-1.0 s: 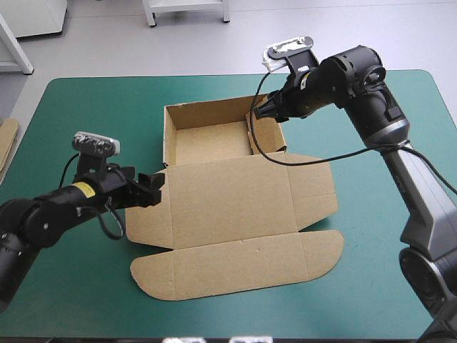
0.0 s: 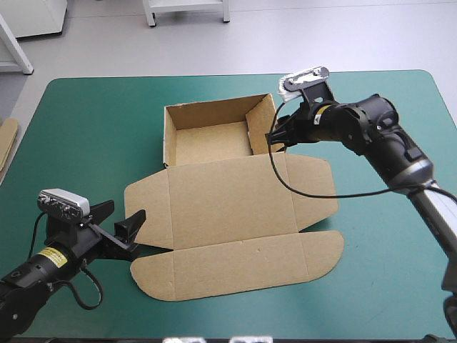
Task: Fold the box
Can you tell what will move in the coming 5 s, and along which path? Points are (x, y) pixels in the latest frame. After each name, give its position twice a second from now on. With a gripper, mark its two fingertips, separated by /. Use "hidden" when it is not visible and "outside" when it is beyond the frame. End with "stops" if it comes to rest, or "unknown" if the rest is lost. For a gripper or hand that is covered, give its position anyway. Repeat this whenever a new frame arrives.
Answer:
open cardboard box: (230, 199) (230, 199) (230, 199) (230, 199) (233, 200) (262, 186) (314, 178) (357, 174) (381, 174) (390, 176) (396, 178)
right gripper: (286, 146)/(313, 138) (268, 131)/(295, 123) (267, 136)/(294, 128) (268, 141)/(293, 134) (273, 143)/(286, 139) (306, 134)/(311, 133) (365, 135)/(370, 135) (419, 141)/(424, 142) (449, 149)/(453, 151) (455, 154)/(456, 156) (456, 158)/(456, 160)

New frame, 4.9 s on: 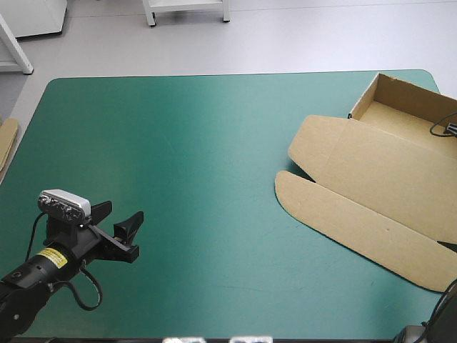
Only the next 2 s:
right gripper: (456, 158)/(456, 160) (456, 157)/(456, 161) (453, 156)/(456, 164) outside (433, 135)/(456, 136)

